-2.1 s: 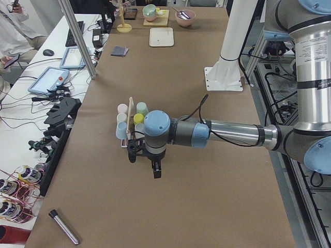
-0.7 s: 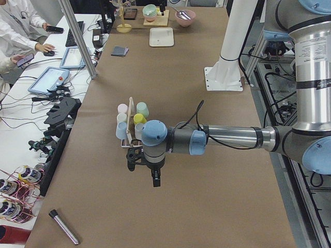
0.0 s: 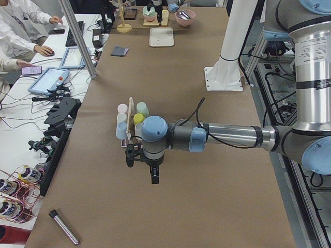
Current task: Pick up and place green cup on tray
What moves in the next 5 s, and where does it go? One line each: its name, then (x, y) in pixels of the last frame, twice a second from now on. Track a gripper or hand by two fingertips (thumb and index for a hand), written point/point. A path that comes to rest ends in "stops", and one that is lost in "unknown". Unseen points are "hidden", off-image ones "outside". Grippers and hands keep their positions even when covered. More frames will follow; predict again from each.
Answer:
hand of person at keyboard on the left: (49, 54)/(54, 52) (49, 55)/(53, 53) (49, 55)/(53, 53) (49, 55)/(53, 53) (49, 55)/(54, 53) (49, 55)/(54, 53) (49, 55)/(54, 53) (50, 52)/(54, 50) (51, 49)/(55, 46) (52, 46)/(55, 42) (57, 42)/(61, 39)
hand of person at keyboard on the right: (56, 22)/(63, 23) (64, 27)/(69, 26) stops
second person's hand: (27, 66)/(35, 65) (30, 67)/(40, 64) (31, 67)/(40, 64) (27, 66)/(37, 64) (21, 66)/(32, 64) (17, 66)/(29, 65) (15, 66)/(26, 66) (12, 66)/(24, 66) (10, 66)/(21, 66) (7, 66)/(19, 66) outside
robot's left gripper: (155, 180)/(154, 161) (148, 163)/(150, 145) (140, 130)/(146, 115) (149, 112)/(155, 98) (150, 88)/(162, 80) (149, 82)/(164, 82) (150, 79)/(165, 85) (148, 81)/(161, 91) (151, 86)/(160, 97) (149, 93)/(157, 104) (148, 99)/(155, 109)
robot's right gripper: (162, 25)/(162, 21) (163, 27)/(163, 24) (162, 30)/(162, 27) (162, 30)/(163, 28) (163, 29)/(163, 28) (163, 29)/(164, 27) (163, 28)/(163, 28) (163, 29)/(163, 28) (163, 29)/(163, 28) (162, 27)/(162, 26) (160, 24)/(160, 24)

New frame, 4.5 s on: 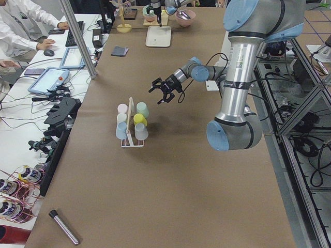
cream tray: (158, 36) (157, 36) (156, 37) (155, 37) (155, 37) (155, 38) (155, 38) (156, 39) (156, 44) (156, 49) (156, 54)
hand of person at keyboard on the left: (52, 45)/(55, 42) (57, 42)/(61, 39) (62, 38)/(66, 36) (67, 35)/(71, 33) stops
robot's left gripper: (149, 93)/(157, 104) (148, 99)/(155, 109) (149, 102)/(156, 112) (149, 104)/(156, 114) (149, 106)/(156, 116) (150, 106)/(156, 116) (150, 106)/(156, 116) (149, 107)/(155, 116) (147, 102)/(153, 112) (145, 103)/(150, 113) (143, 104)/(149, 114)
robot's right gripper: (162, 26)/(162, 26) (160, 24)/(160, 24) (159, 23)/(159, 23) (159, 23)/(159, 23) (159, 22)/(159, 22) (159, 22)/(159, 22) (159, 22)/(159, 22) (159, 24)/(159, 24) (159, 30)/(159, 30) (158, 35)/(158, 35) (157, 39)/(157, 38)

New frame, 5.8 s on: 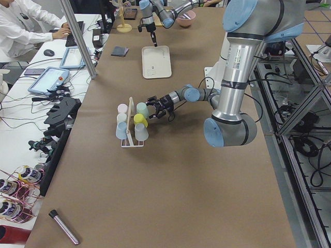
green cup: (142, 110) (142, 110) (142, 110) (138, 110) (138, 109) (140, 109) (140, 109) (139, 109) (139, 109) (137, 107) (134, 98)
cream tray: (157, 62) (156, 68) (156, 74) (158, 79) (159, 82) stops
black smartphone: (56, 32) (56, 32) (56, 31) (41, 21) (30, 13) (21, 4) (19, 4) stops
hand of person at keyboard on the left: (66, 35)/(71, 33) (56, 35)/(60, 33) (45, 34)/(49, 33) (34, 24)/(38, 25) (26, 15)/(29, 17) (20, 7)/(23, 8) (18, 6)/(22, 7) (17, 6)/(21, 7) stops
hand of person at keyboard on the right: (67, 27)/(71, 26) (59, 26)/(63, 26) (50, 25)/(55, 26) (36, 19)/(40, 22) (26, 12)/(30, 15) (19, 5)/(23, 6) (18, 5)/(22, 5) stops
robot's left gripper: (143, 107)/(149, 117) (143, 107)/(148, 116) (142, 105)/(146, 113) (141, 105)/(142, 107) (141, 105)/(142, 106) (141, 103)/(145, 111) (141, 105)/(146, 114) (140, 105)/(144, 114) (138, 106)/(142, 114) (137, 104)/(140, 111) (133, 94)/(136, 101)
robot's right gripper: (157, 47)/(157, 46) (159, 54)/(159, 53) (159, 58)/(159, 58) (161, 64)/(161, 64) (160, 64)/(160, 62) (154, 51)/(155, 48) (155, 36)/(156, 33) (156, 26)/(157, 24) (163, 20)/(164, 17) (168, 14)/(169, 10) (172, 9)/(173, 5)

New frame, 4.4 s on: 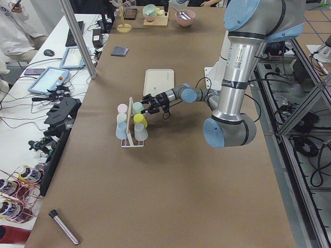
green cup: (138, 109) (135, 101) (132, 90) (129, 79) (132, 73) (138, 71) (145, 70) (151, 70) (156, 73) (161, 76) (160, 76)
robot's left gripper: (137, 105)/(141, 112) (134, 97)/(137, 103) (130, 85)/(132, 92) (128, 70)/(129, 80) (131, 70)/(133, 80) (139, 76)/(145, 81) (143, 72)/(151, 73) (152, 72)/(159, 70) (159, 75)/(166, 72) stops
robot's right gripper: (167, 15)/(168, 12) (171, 10)/(172, 6) (174, 8)/(175, 4) (174, 8)/(176, 4) stops

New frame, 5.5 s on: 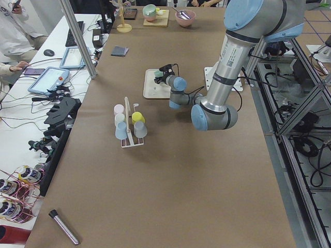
smartphone with lit screen: (35, 71) (34, 72) (33, 72) (26, 71) (20, 70) (13, 69) (11, 68) (9, 67) (10, 68) (10, 68) (11, 65)
second person's hand: (22, 69)/(29, 64) (22, 72)/(30, 65) (23, 75)/(30, 67) (18, 73)/(25, 66) (14, 71)/(20, 65) (10, 69)/(15, 65) (8, 67)/(14, 64) stops
robot's left gripper: (156, 78)/(165, 74) (156, 78)/(165, 74) (156, 74)/(167, 69) (150, 61)/(161, 57) (132, 64)/(142, 60) (103, 84)/(113, 78) (101, 130)/(107, 117) (121, 169)/(121, 152) (137, 179)/(135, 161) (146, 173)/(143, 154) (147, 177)/(144, 158)

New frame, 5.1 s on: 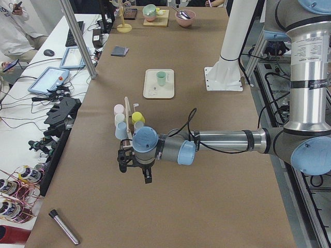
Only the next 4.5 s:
smartphone with lit screen: (11, 65) (14, 66) (18, 67) (21, 68) (23, 67) (26, 68) (31, 71) (35, 73) stops
black smartphone: (18, 6) (22, 10) (26, 14) (30, 18) stops
hand of person at keyboard on the left: (16, 10)/(21, 9) (27, 24)/(31, 23) (37, 38)/(41, 36) (48, 53)/(52, 50) stops
hand of person at keyboard on the right: (17, 5)/(21, 7) (21, 9)/(25, 11) (25, 12)/(29, 15) (30, 16)/(33, 19) stops
second person's hand: (6, 67)/(11, 63) (9, 68)/(15, 63) (12, 69)/(18, 63) (15, 69)/(22, 63) (17, 68)/(24, 62) (20, 69)/(27, 64) (26, 73)/(33, 68) (31, 75)/(38, 72) outside outside
robot's left gripper: (148, 178)/(145, 160) (153, 189)/(151, 170) (155, 190)/(152, 170) (155, 190)/(152, 171) (155, 190)/(152, 170) (154, 189)/(152, 170) (155, 190)/(152, 170) (155, 190)/(152, 170) (153, 188)/(150, 169) (150, 186)/(148, 166)

